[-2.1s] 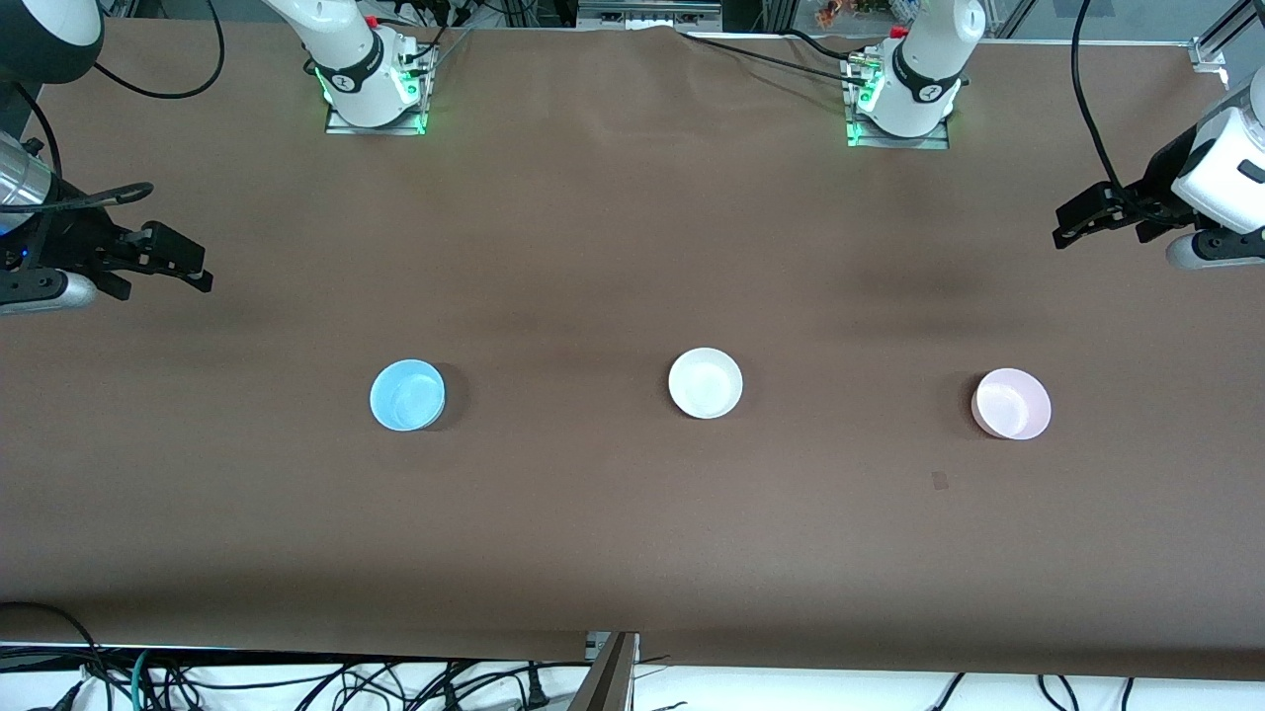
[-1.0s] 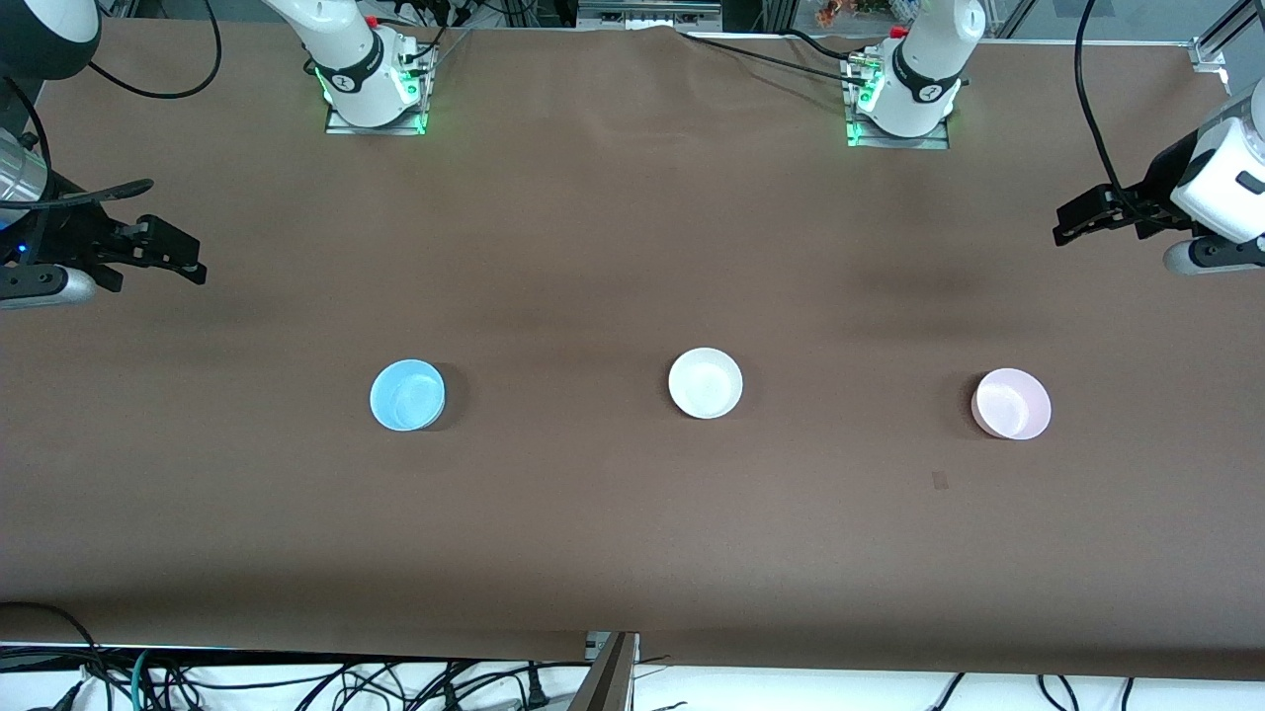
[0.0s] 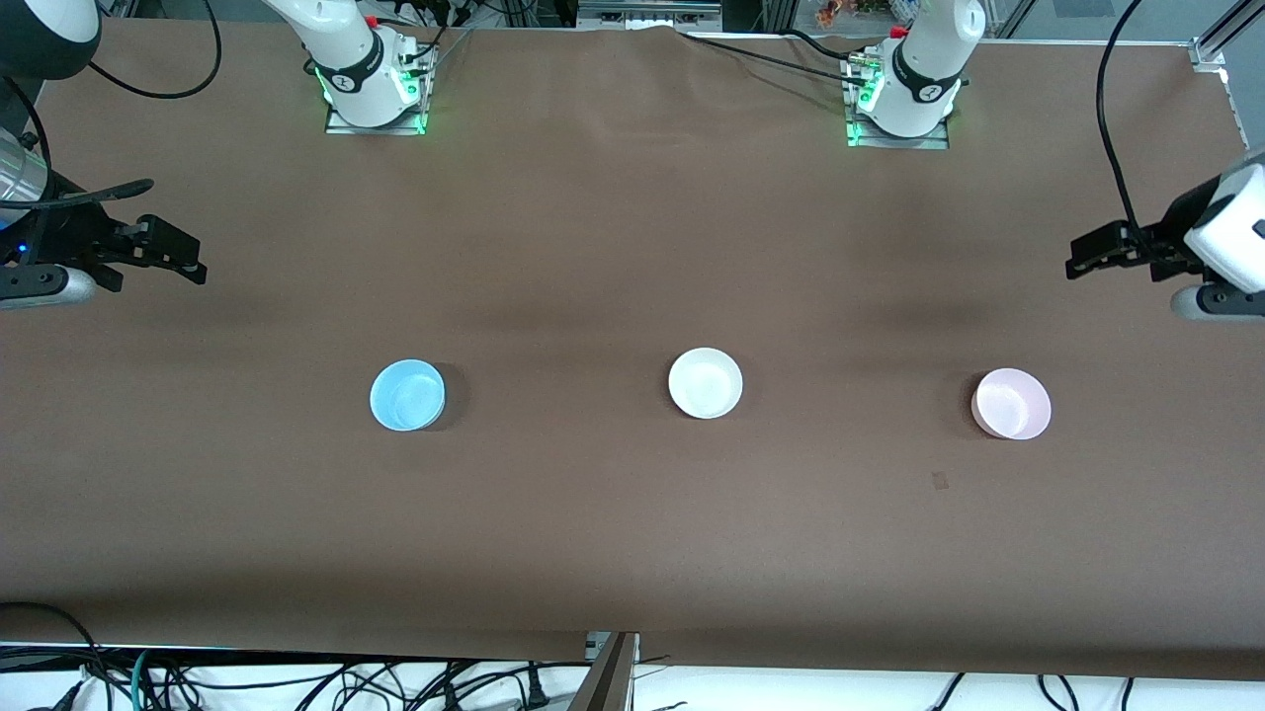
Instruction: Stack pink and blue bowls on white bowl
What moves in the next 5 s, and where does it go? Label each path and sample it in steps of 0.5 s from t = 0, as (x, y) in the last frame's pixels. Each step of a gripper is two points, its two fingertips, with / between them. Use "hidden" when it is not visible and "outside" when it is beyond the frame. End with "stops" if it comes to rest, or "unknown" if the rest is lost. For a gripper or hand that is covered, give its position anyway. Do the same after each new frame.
pink bowl: (1010, 403) (1010, 403) (1010, 403) (1010, 403) (1010, 402) (998, 395) (955, 381) (905, 367) (728, 362) (702, 378) (706, 383)
robot's left gripper: (1070, 271)/(1148, 273) (1087, 351)/(1161, 350) (1079, 405)/(1144, 414) (1048, 407)/(1104, 419) (1036, 405)/(1066, 412) (1036, 407)/(1039, 408) (1016, 407)/(1017, 407) (929, 385)/(931, 386) (758, 366)/(760, 366) (731, 382)/(732, 382) (738, 387)/(740, 388)
robot's right gripper: (123, 284)/(200, 278) (124, 284)/(201, 277) (124, 284)/(201, 277) (125, 284)/(202, 277) (115, 285)/(193, 278) (81, 289)/(159, 289) (138, 312)/(208, 310) (246, 358)/(306, 352) (294, 398)/(350, 392) (329, 405)/(380, 401) (341, 403)/(377, 400)

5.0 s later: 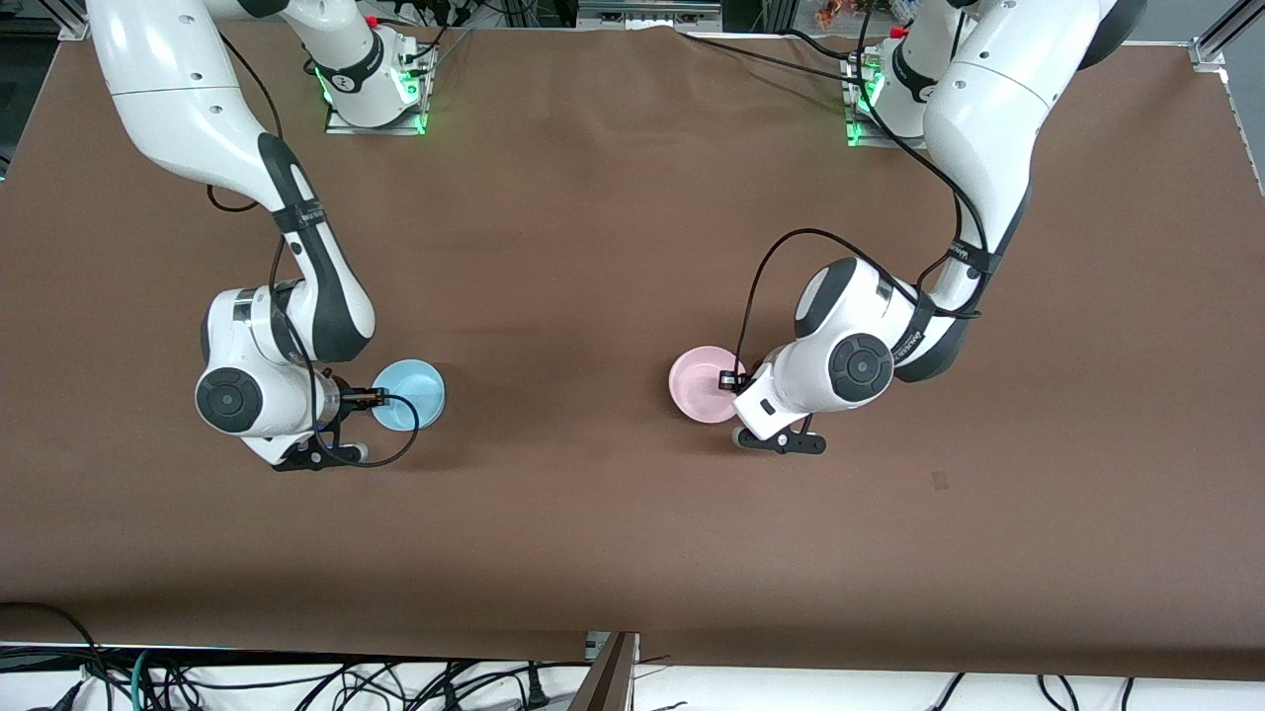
blue bowl: (407, 395) (407, 395) (407, 395) (403, 398) (404, 406) (444, 410) (555, 393) (652, 376) (706, 378) stops
robot's left gripper: (738, 387)/(740, 387) (739, 387)/(740, 387) (732, 386)/(747, 388) (727, 380)/(778, 386) (848, 366)/(909, 364) (928, 278)/(1002, 276) (1012, 249)/(1090, 252) (1023, 250)/(1100, 252) (1023, 251)/(1100, 253) (1025, 266)/(1103, 267) (1029, 261)/(1107, 261)
robot's right gripper: (342, 403)/(377, 400) (346, 403)/(377, 400) (349, 410)/(379, 409) (356, 406)/(375, 405) (369, 407)/(371, 407) (395, 413)/(396, 413) (518, 383)/(520, 384) (624, 353)/(626, 354) (682, 370)/(683, 370) (679, 361)/(680, 361) (678, 360)/(679, 361)

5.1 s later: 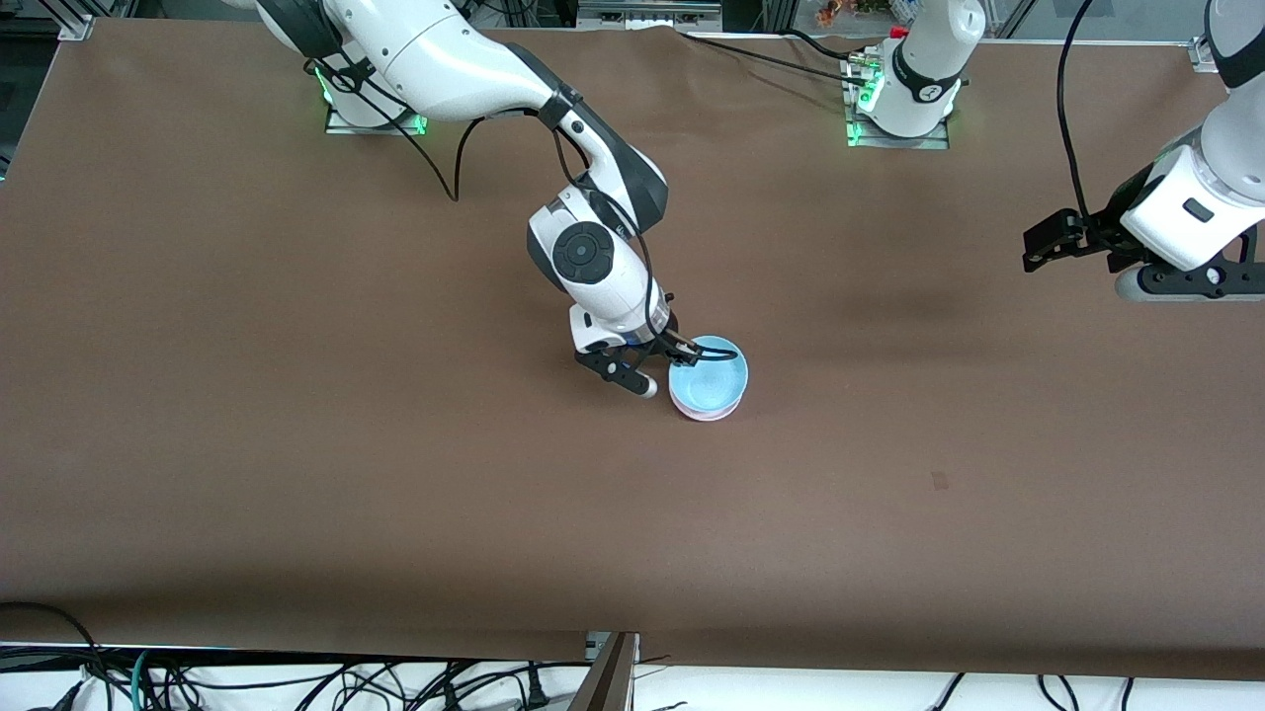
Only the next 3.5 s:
robot's right gripper: (677, 360)/(679, 361) (676, 360)/(677, 361) (671, 359)/(683, 365) (659, 352)/(704, 374) (575, 347)/(631, 371) (409, 313)/(474, 332) (290, 317)/(354, 332) (259, 284)/(322, 290)

